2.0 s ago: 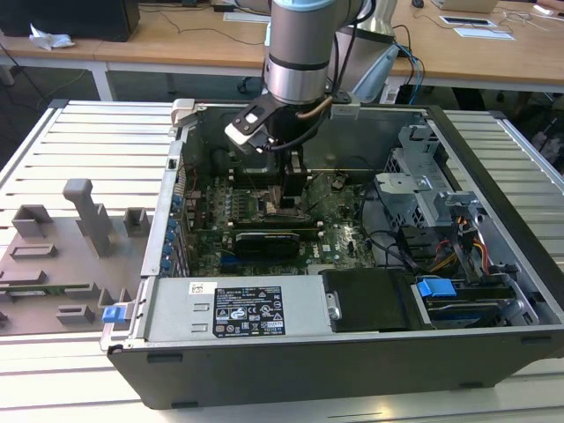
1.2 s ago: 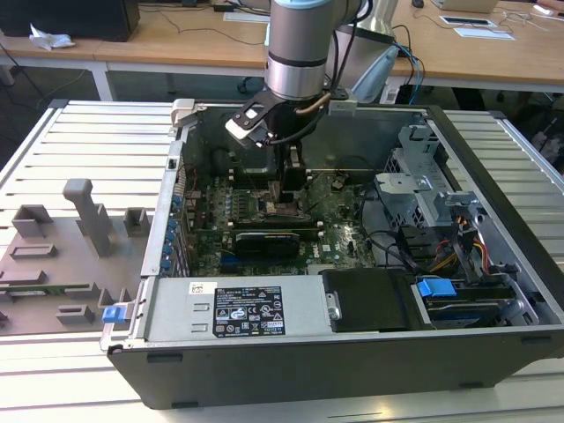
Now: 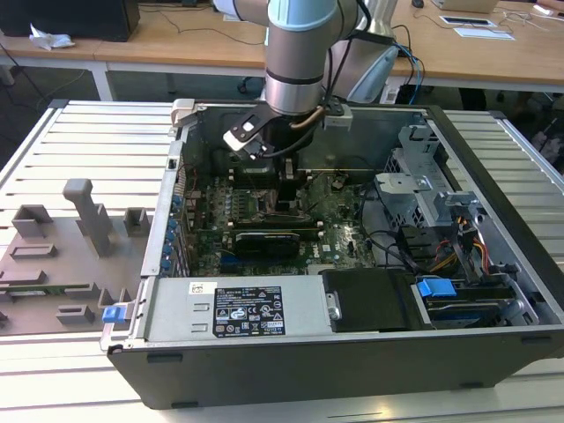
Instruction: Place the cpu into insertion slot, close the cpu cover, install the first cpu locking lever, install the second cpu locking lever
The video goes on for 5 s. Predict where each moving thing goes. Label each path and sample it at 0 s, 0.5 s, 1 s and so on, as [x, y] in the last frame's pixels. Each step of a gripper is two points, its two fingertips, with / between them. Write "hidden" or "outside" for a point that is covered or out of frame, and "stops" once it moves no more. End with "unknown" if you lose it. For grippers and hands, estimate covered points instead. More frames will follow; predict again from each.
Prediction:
gripper: [283, 210]/[281, 193] [280, 211]/[278, 194] [280, 213]/[278, 196] [280, 214]/[279, 197] [280, 215]/[279, 197] [280, 215]/[278, 195] [281, 206]/[279, 188] [281, 186]/[281, 182] [282, 173]/[282, 173] stops

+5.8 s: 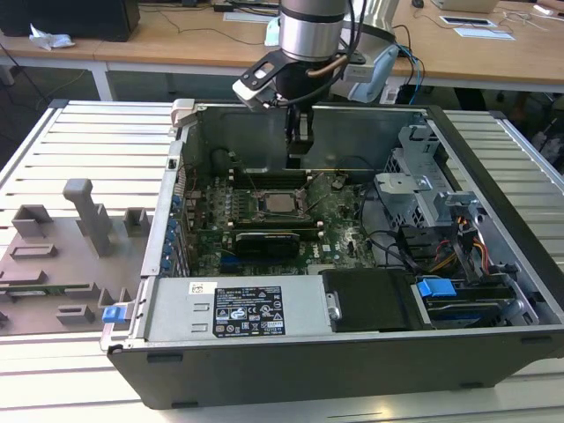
gripper: [291, 169]/[291, 169] [301, 169]/[301, 169] [309, 169]/[309, 169] [315, 169]/[315, 169] [318, 169]/[318, 169] [324, 169]/[324, 169] [328, 171]/[328, 171] [332, 176]/[332, 176] [336, 181]/[336, 181] [334, 185]/[334, 185] [331, 185]/[331, 185]

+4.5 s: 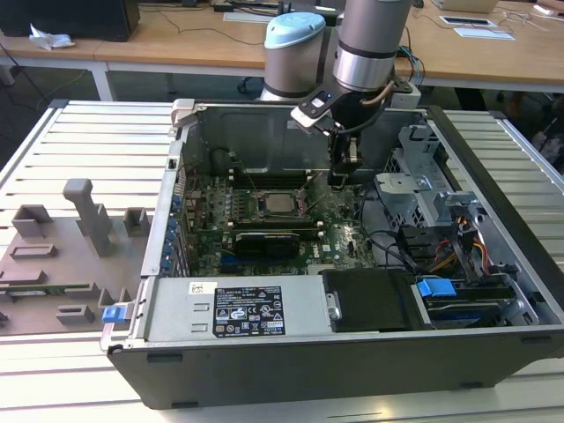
metal CPU socket cover: [315, 191] [313, 191] [312, 190] [310, 190] [308, 190] [305, 190] [302, 190] [300, 190] [297, 191] [294, 191] [292, 191]
gripper: [334, 185]/[334, 185] [331, 185]/[331, 185] [330, 185]/[330, 185] [326, 185]/[326, 185] [322, 186]/[322, 185] [319, 186]/[319, 186] [312, 186]/[312, 186] [308, 187]/[308, 186] [303, 187]/[303, 187] [296, 189]/[296, 188] [281, 193]/[280, 193]

